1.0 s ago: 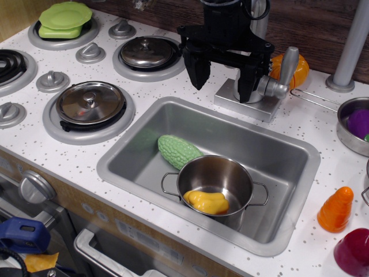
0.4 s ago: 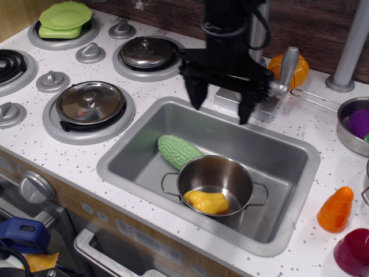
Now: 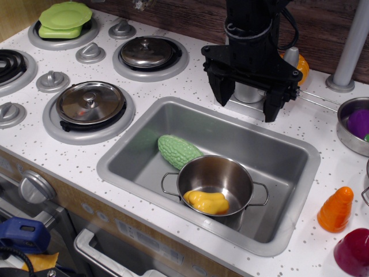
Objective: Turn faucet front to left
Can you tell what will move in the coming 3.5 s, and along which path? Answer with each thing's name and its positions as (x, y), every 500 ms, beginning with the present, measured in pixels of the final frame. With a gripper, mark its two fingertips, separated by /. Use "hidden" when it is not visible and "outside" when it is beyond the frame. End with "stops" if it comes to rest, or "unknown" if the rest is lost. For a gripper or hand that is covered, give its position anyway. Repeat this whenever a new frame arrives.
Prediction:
gray curved faucet spout: (246, 28) (246, 28) (246, 28) (234, 20) (230, 17) stops
black robot gripper: (223, 106)/(269, 122) (235, 93)/(279, 111) (247, 79)/(289, 101) (223, 68)/(258, 88) (215, 63)/(248, 84) (204, 52)/(234, 72) (200, 47)/(227, 66) (199, 45)/(224, 62)

